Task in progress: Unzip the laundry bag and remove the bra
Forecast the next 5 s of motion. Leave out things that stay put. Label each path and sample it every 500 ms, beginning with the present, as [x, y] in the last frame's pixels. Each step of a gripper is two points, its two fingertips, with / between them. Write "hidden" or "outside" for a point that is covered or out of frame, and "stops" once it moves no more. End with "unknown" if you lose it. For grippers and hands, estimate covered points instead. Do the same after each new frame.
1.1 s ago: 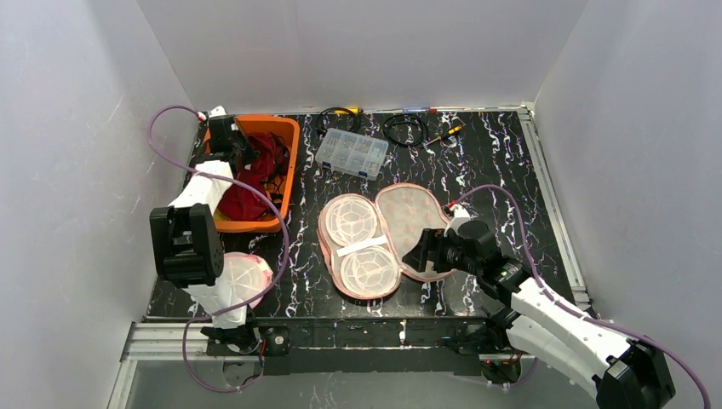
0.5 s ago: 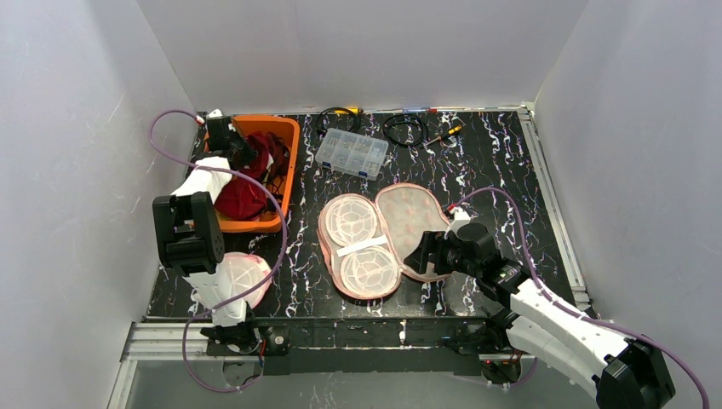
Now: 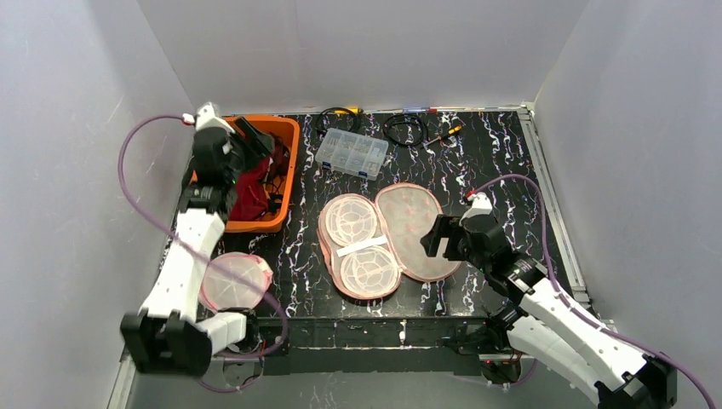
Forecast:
pink patterned mesh laundry bag: [387, 240] [387, 240] [388, 240] [389, 238] [389, 236] [379, 238] [368, 243] [361, 246] stops
robot's left gripper: [253, 149]/[271, 138] [318, 230]/[335, 228] [335, 260]/[351, 259] [333, 261]/[349, 259] [324, 262]/[340, 260] [324, 267]/[342, 265] [304, 263]/[323, 259] [290, 265]/[310, 260] [314, 260]/[338, 256] [320, 258]/[335, 257] [328, 254]/[334, 253]
robot's right gripper: [422, 240]/[449, 241] [444, 242]/[470, 249] [458, 248]/[470, 252] [461, 250]/[461, 250] [461, 220]/[461, 220] [414, 222]/[414, 222] [358, 266]/[358, 266] [344, 278]/[362, 255] [392, 244]/[417, 239] [386, 247]/[411, 244] [381, 252]/[400, 251]

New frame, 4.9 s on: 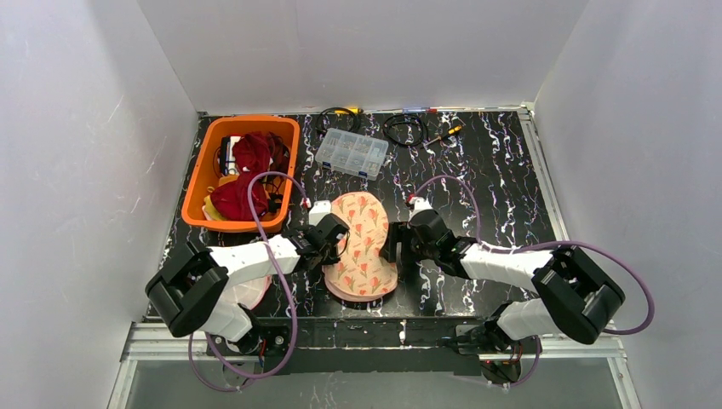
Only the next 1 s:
robot's left gripper: [326, 255]/[333, 254] [329, 252]/[344, 252] [308, 243]/[342, 243]
robot's right gripper: [380, 252]/[401, 250] [383, 254]/[405, 253] [398, 246]/[425, 241]

